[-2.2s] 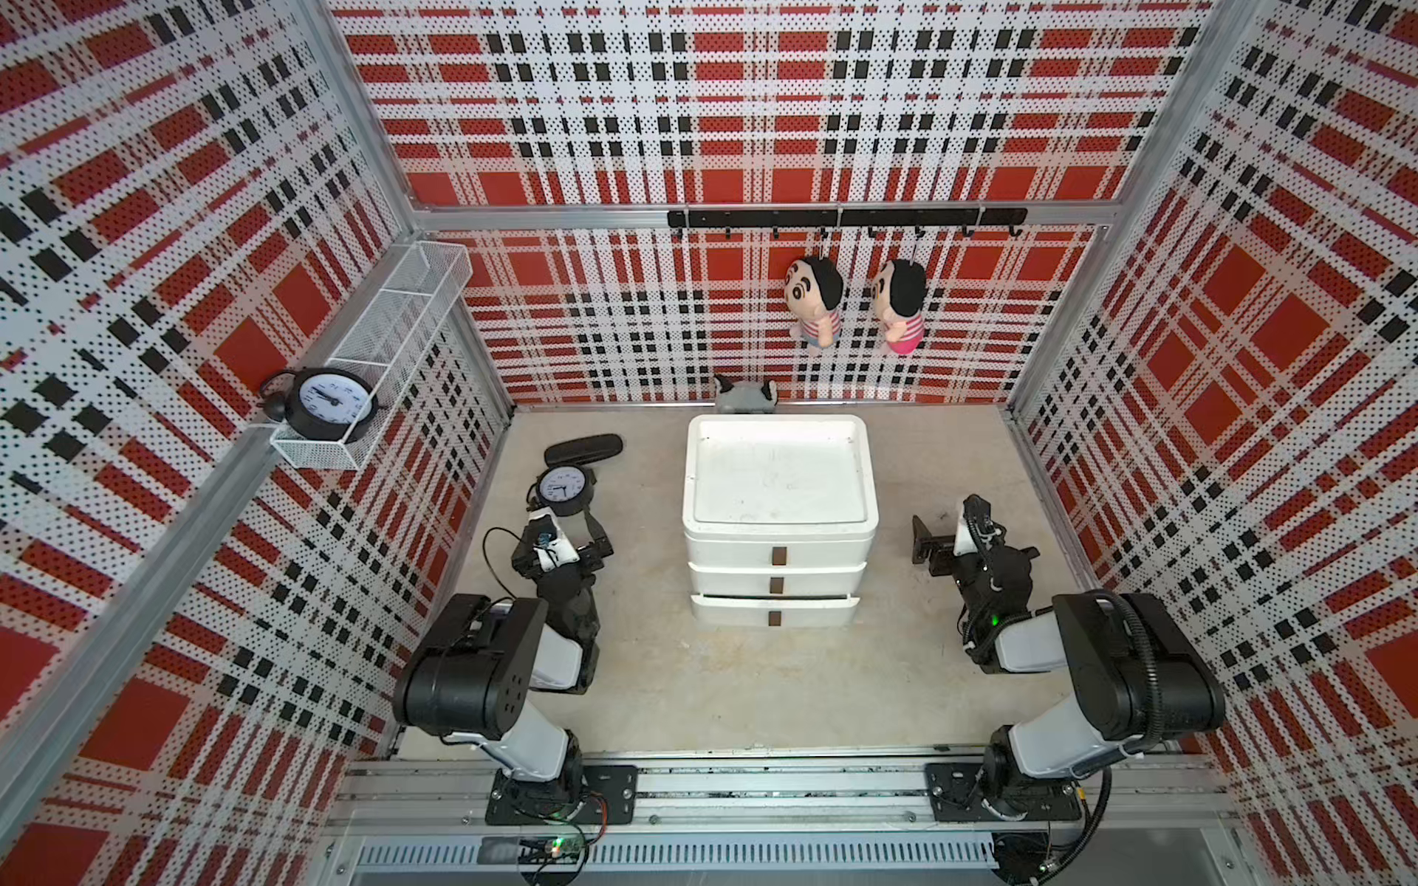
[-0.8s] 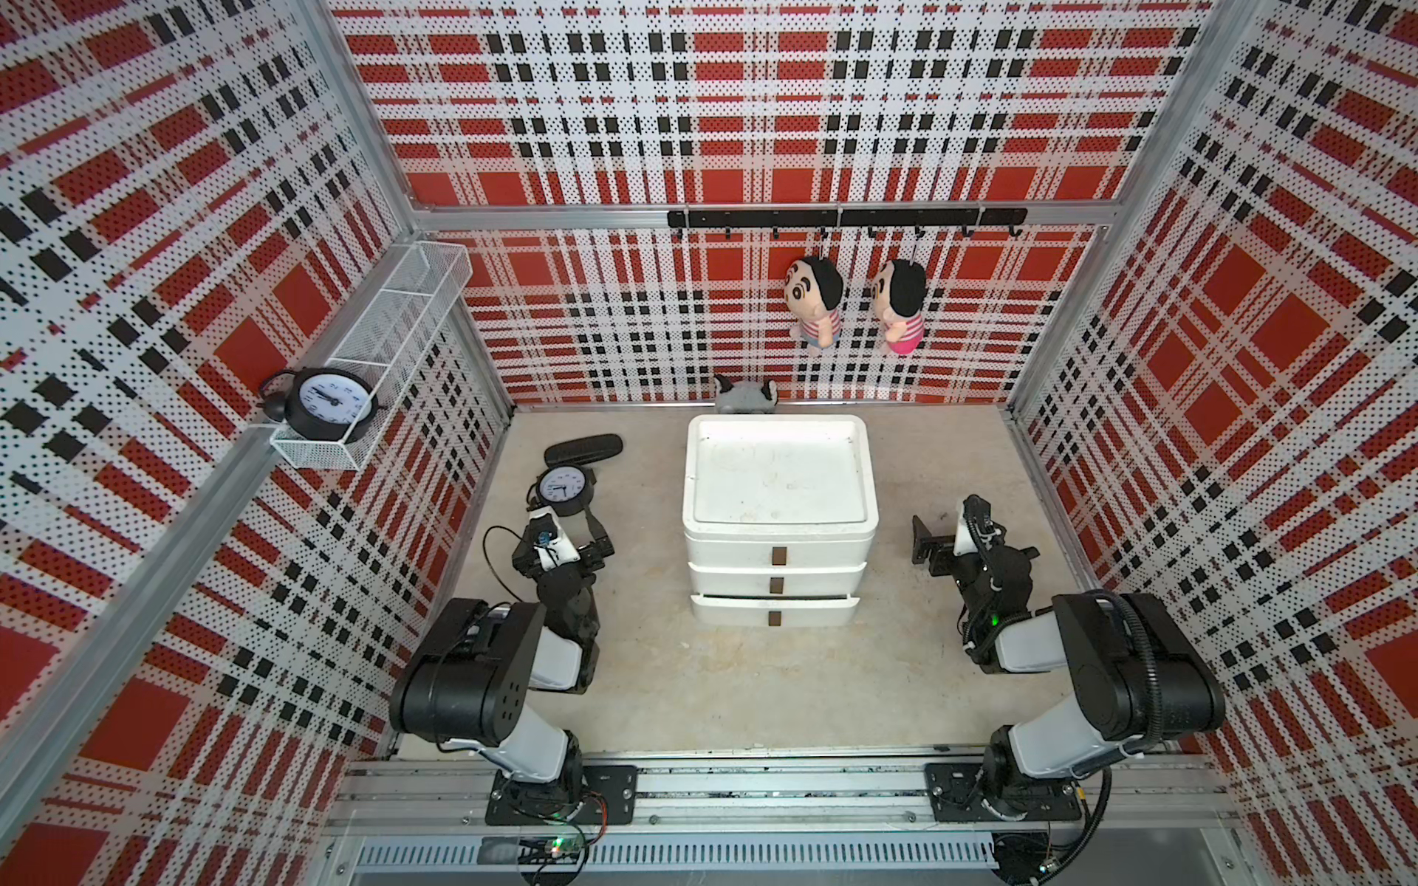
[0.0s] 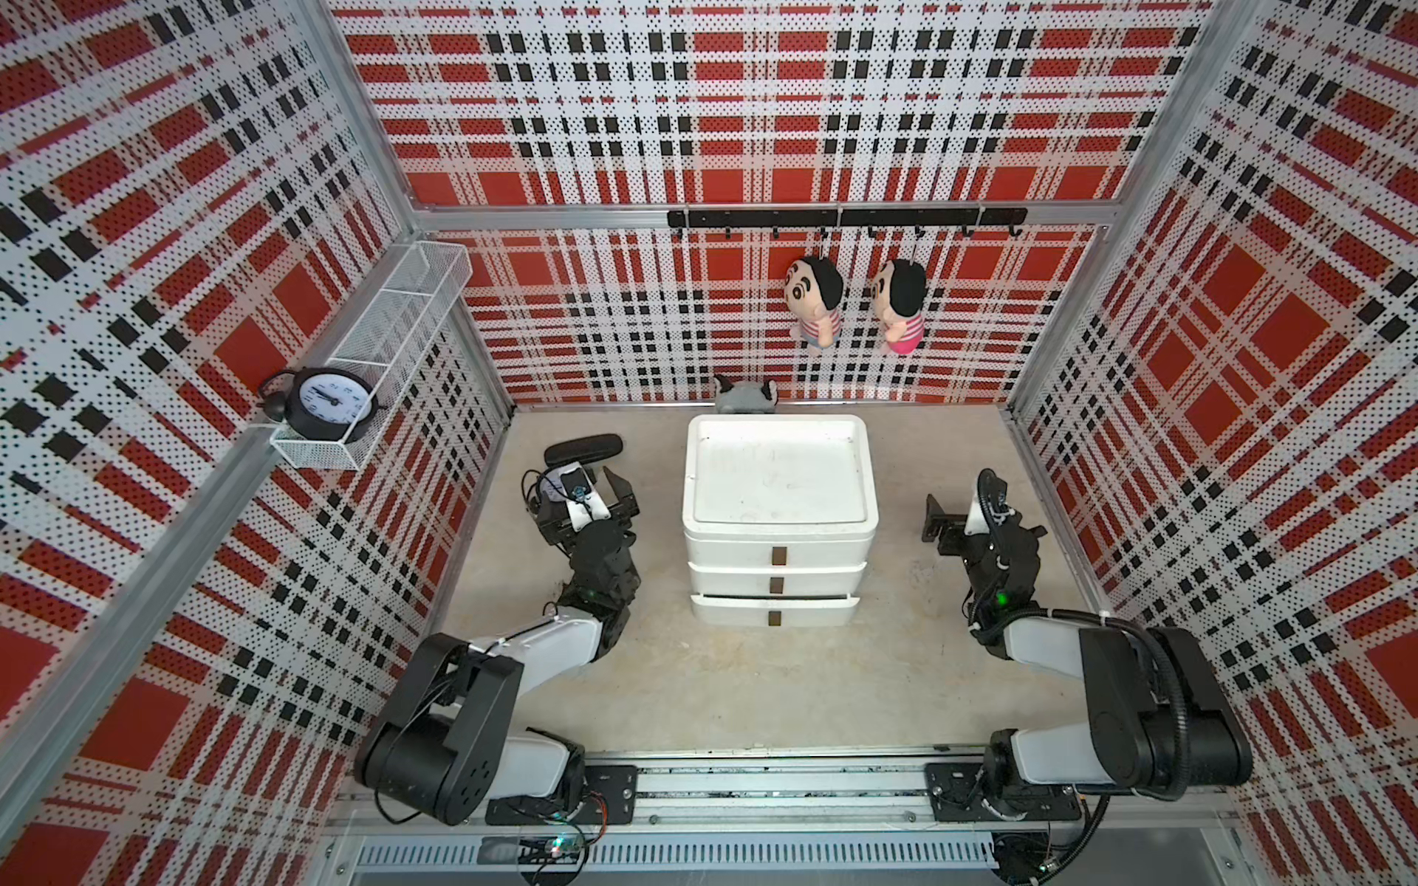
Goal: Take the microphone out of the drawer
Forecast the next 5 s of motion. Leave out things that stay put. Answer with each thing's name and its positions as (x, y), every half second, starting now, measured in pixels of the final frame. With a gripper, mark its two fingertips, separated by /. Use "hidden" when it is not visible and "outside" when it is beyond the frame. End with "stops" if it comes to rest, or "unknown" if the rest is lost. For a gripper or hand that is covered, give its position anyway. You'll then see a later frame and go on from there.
white drawer cabinet: (778, 516) (778, 516) (778, 516) (778, 516) (775, 512) (763, 501) (749, 494) stops
white drawer with brown tab: (778, 505) (778, 505) (778, 505) (778, 505) (775, 501) (764, 488) (754, 481) stops
robot's left gripper: (548, 494)/(605, 470) (571, 410)/(634, 393) (669, 352)/(724, 368) (716, 383)/(760, 405) (714, 402)/(758, 421) (677, 412)/(726, 421) (664, 441)/(718, 447) (635, 415)/(687, 415) (624, 409)/(676, 407) (644, 384)/(693, 384) (665, 397)/(712, 401)
robot's right gripper: (930, 498)/(987, 499) (931, 451)/(990, 457) (900, 483)/(959, 480) (850, 559)/(893, 549) (823, 553)/(860, 540) (819, 519)/(840, 501) (828, 459)/(819, 442) (865, 450)/(857, 441) (872, 394)/(888, 389) (859, 485)/(896, 490) (854, 533)/(903, 540)

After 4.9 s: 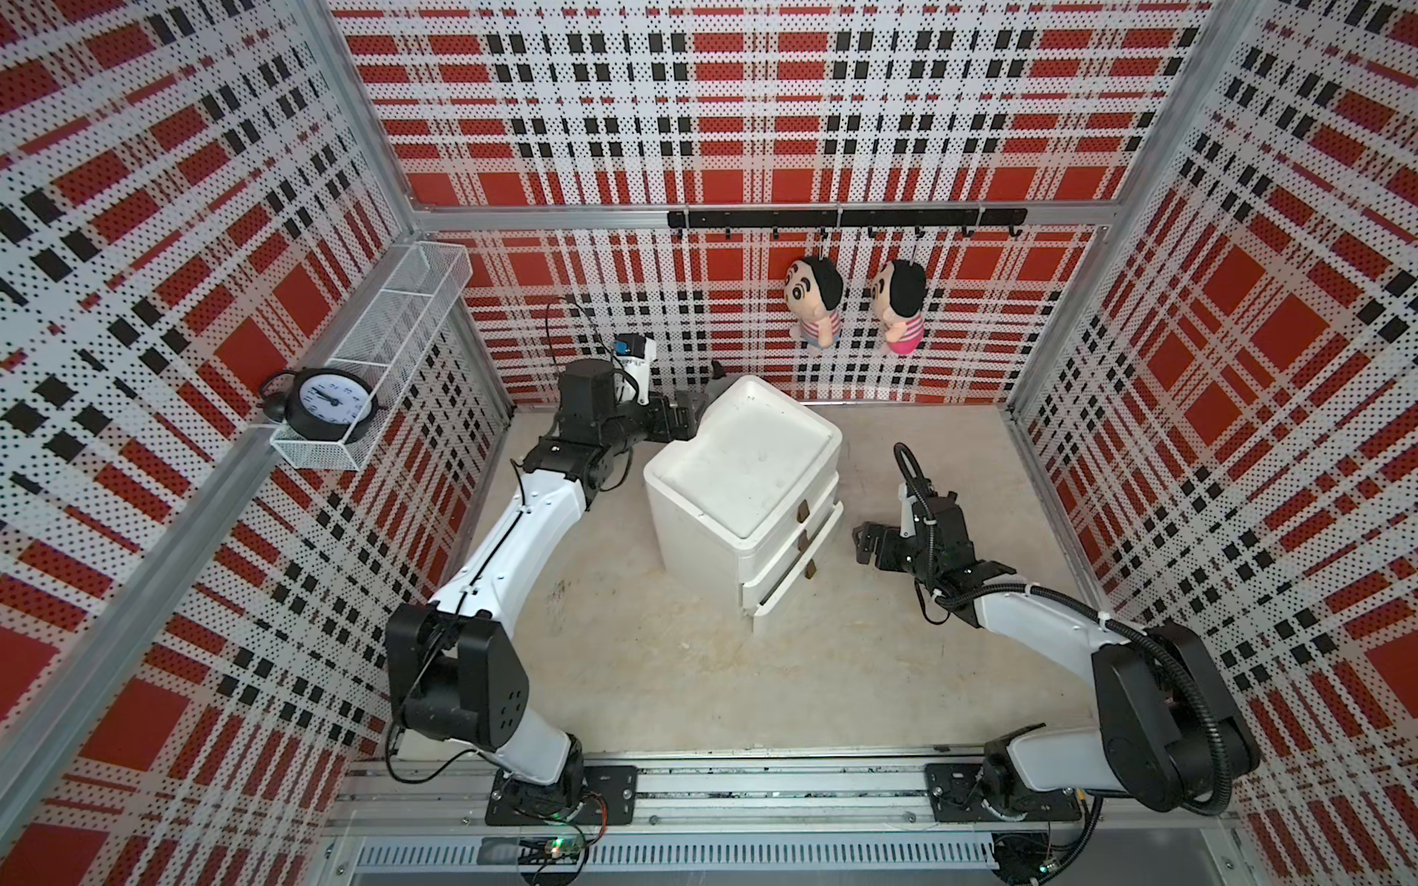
robot's left gripper: (661, 396)/(709, 399) (672, 407)/(719, 412) (692, 419)/(739, 428) (676, 432)/(726, 441) (664, 431)/(712, 437) (649, 431)/(696, 434) (650, 431)/(698, 435) (651, 432)/(699, 436) (651, 431)/(700, 436) (643, 430)/(694, 433) (636, 428)/(688, 431)
robot's right gripper: (856, 532)/(905, 538) (829, 541)/(878, 549) (808, 526)/(855, 533) (798, 512)/(847, 519) (806, 516)/(852, 524) (799, 519)/(828, 512) (793, 517)/(811, 505) (789, 508)/(799, 500) (792, 501)/(794, 499) (798, 500)/(799, 499) (827, 507)/(828, 506)

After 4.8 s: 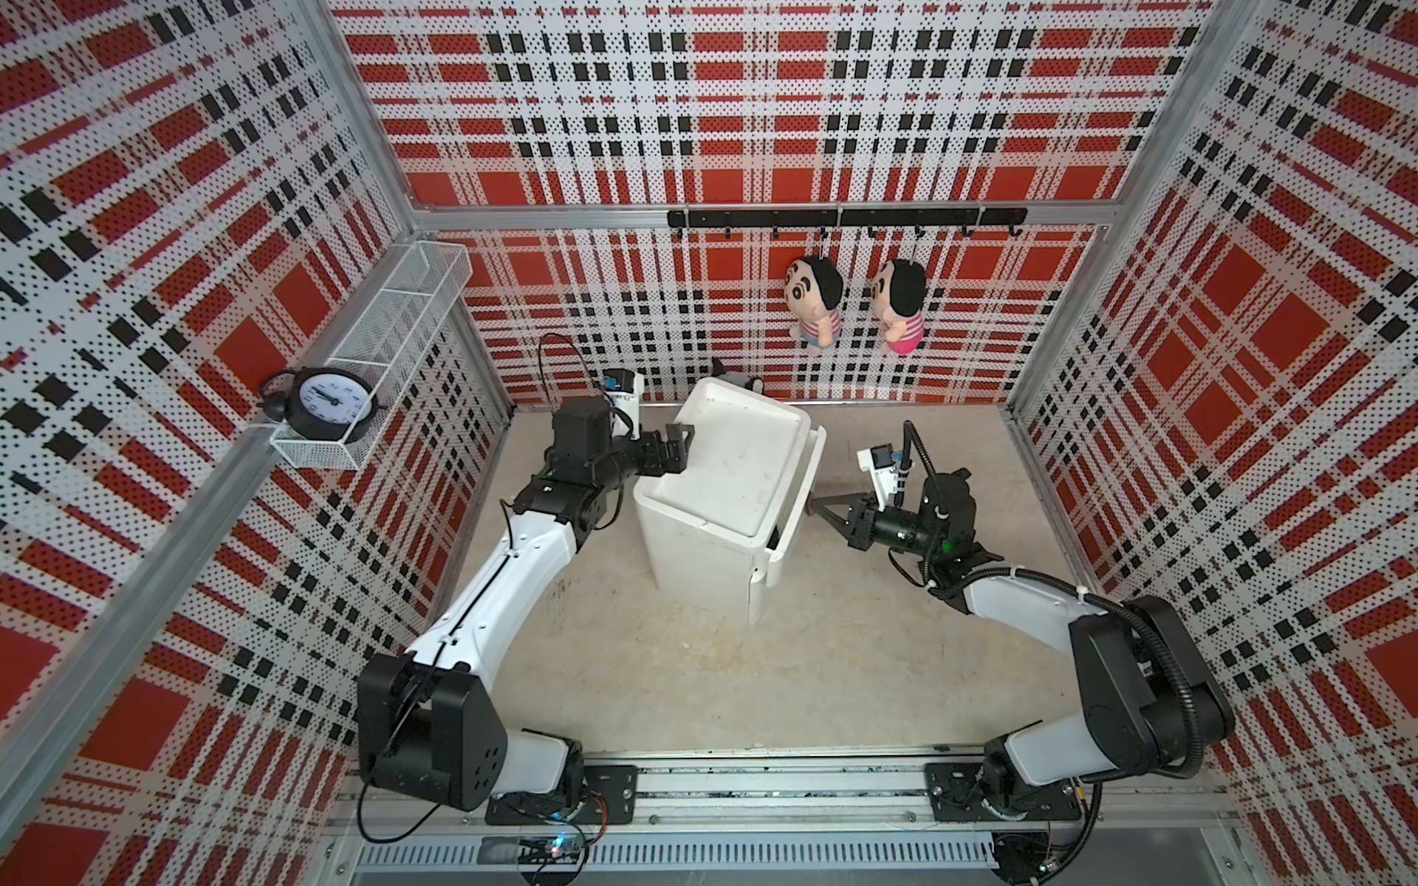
white drawer with brown tab: (751, 485) (782, 496) (798, 502) (806, 506) stops
black microphone: (771, 507) (795, 505) (814, 513) (820, 517) stops
robot's right gripper: (815, 504)/(816, 503) (855, 512)/(857, 511) (881, 519)/(883, 518) (892, 532)/(894, 532) (890, 492)/(941, 489) (852, 452)/(909, 440) (815, 477)/(860, 463) (819, 502)/(856, 490) (815, 506)/(841, 499) stops

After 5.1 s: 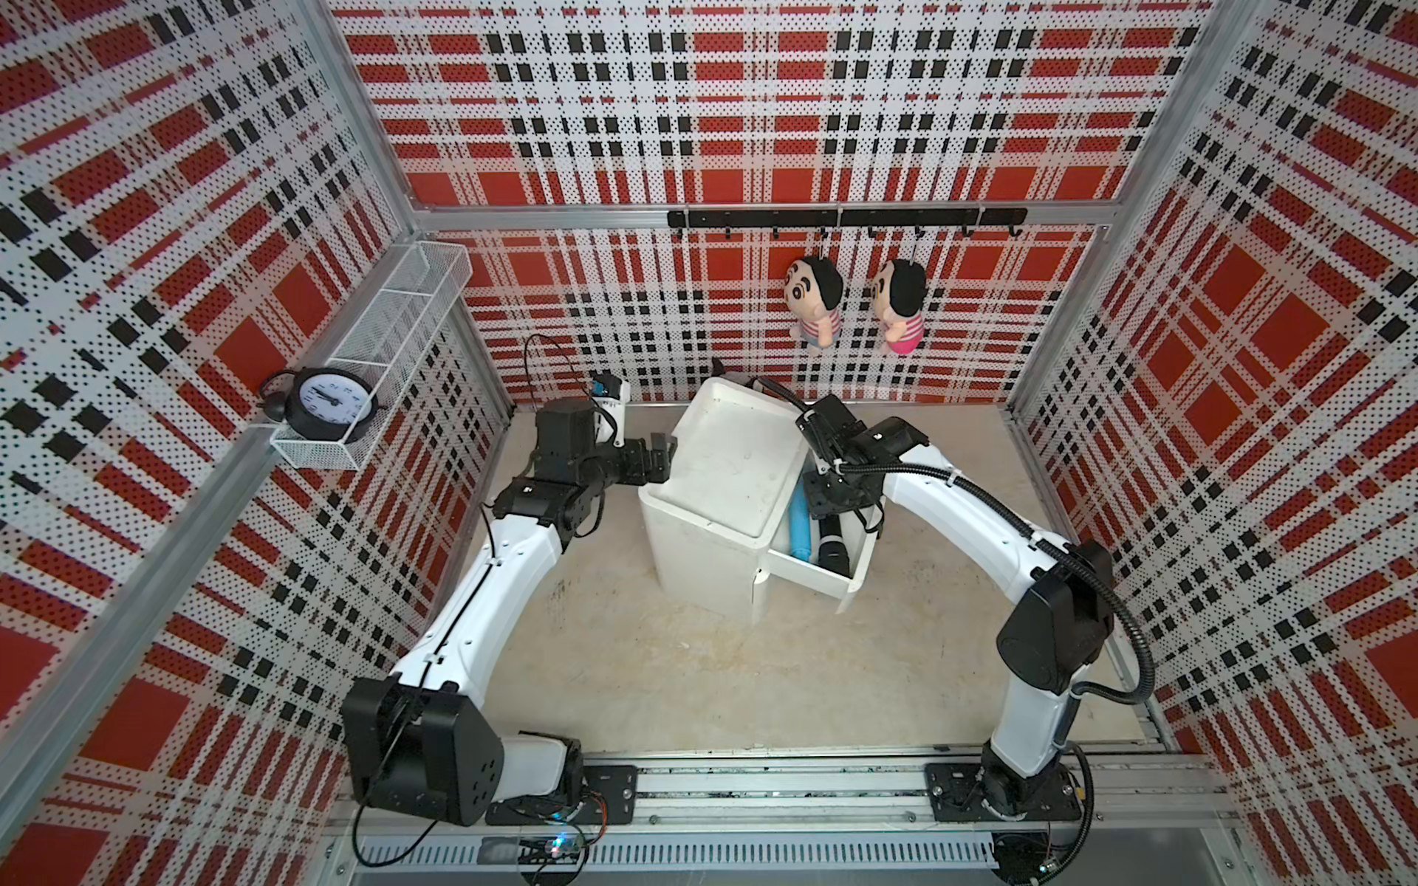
black microphone: (829, 518) (835, 509) (835, 503) (856, 463) (930, 422) (970, 490) (957, 536) stops
robot's left gripper: (621, 439)/(674, 442) (620, 438)/(674, 442) (620, 438)/(673, 441) (622, 439)/(675, 442) (626, 438)/(678, 443) (665, 431)/(718, 445) (672, 435)/(726, 452) stops
robot's right gripper: (816, 503)/(845, 496) (816, 497)/(837, 493) (818, 488)/(839, 486) (840, 440)/(863, 440) (917, 381)/(941, 383) (959, 464)/(981, 468) (946, 514)/(965, 516) (943, 530)/(962, 531) (932, 529)/(974, 529) (938, 481)/(992, 483) (908, 442)/(966, 434)

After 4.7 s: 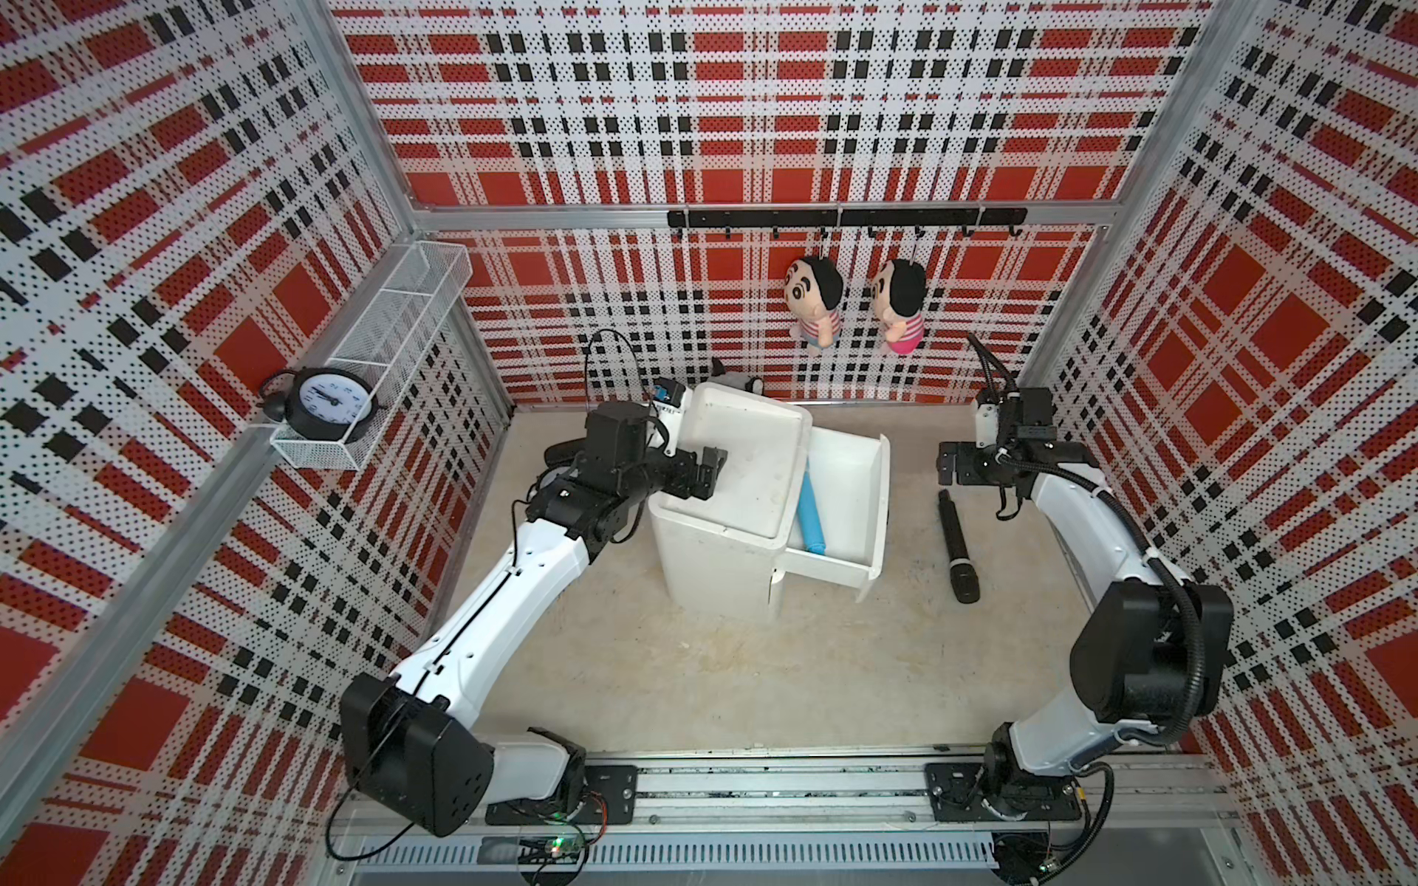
blue microphone: (806, 496) (806, 496) (806, 496) (806, 496) (806, 496) (812, 499) (818, 502) (825, 504) (829, 499) (849, 490) (889, 480)
robot's right gripper: (937, 463)/(994, 463) (882, 440)/(935, 427) (826, 473)/(862, 456) (806, 509)/(842, 490) (795, 517)/(831, 500) (798, 512)/(827, 500) (799, 511)/(827, 499) (805, 507)/(824, 500) (809, 500)/(828, 493) (825, 493)/(845, 486) (842, 482)/(864, 477)

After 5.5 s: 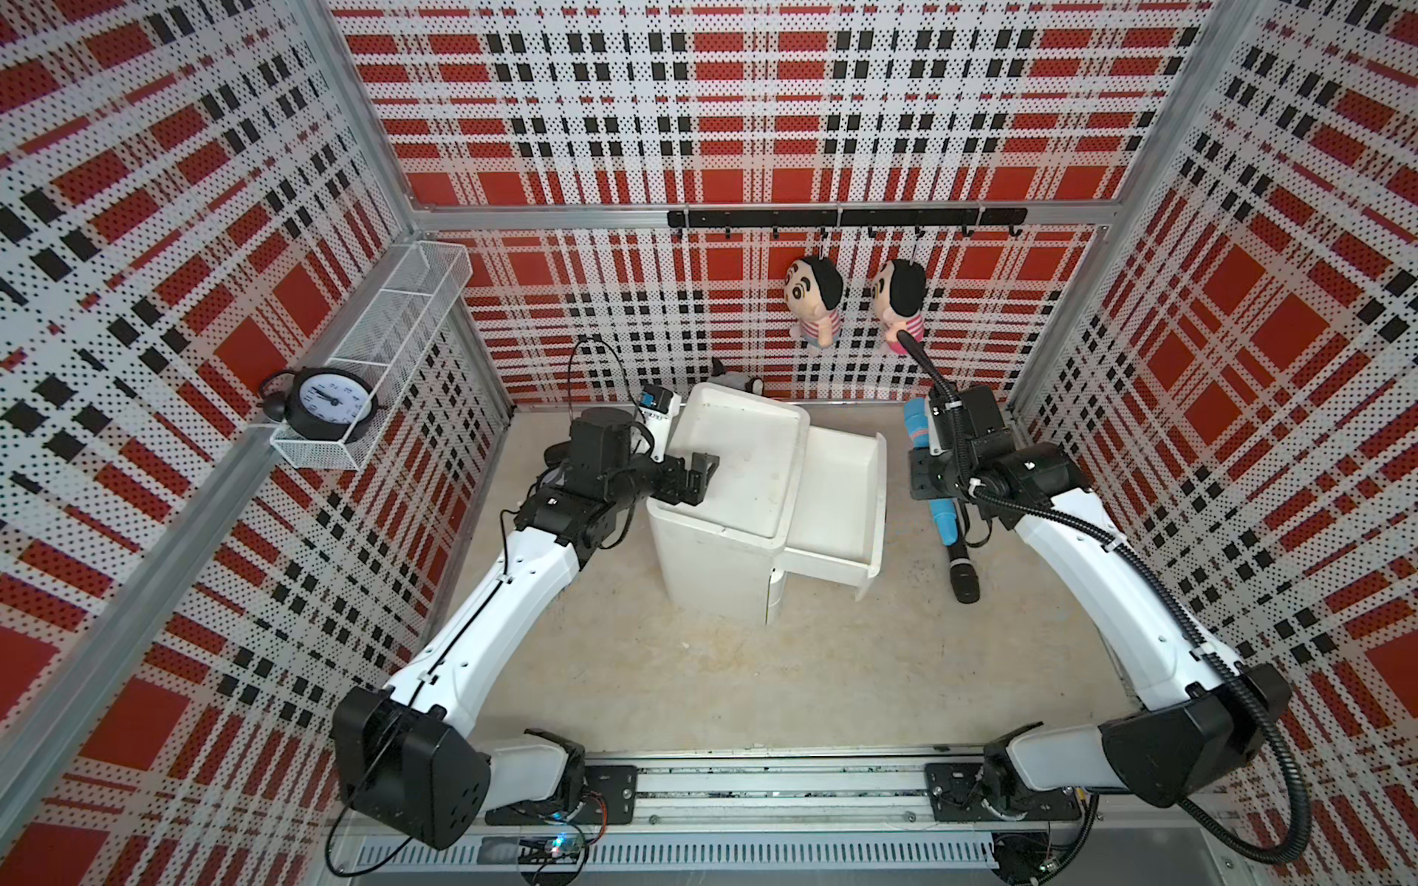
blue microphone: (928, 470) (926, 510) (917, 546) (918, 552) (922, 556) (923, 556) (924, 556) (922, 557) (915, 558) (904, 558) (897, 558)
robot's right gripper: (916, 468)/(941, 466) (924, 520)/(946, 520) (907, 548)/(926, 548) (909, 551)/(928, 551) (913, 555)/(936, 553) (915, 558)/(939, 556) (915, 552)/(946, 549) (903, 521)/(960, 516) (903, 515)/(960, 510) (885, 520)/(938, 513) (867, 516)/(918, 507)

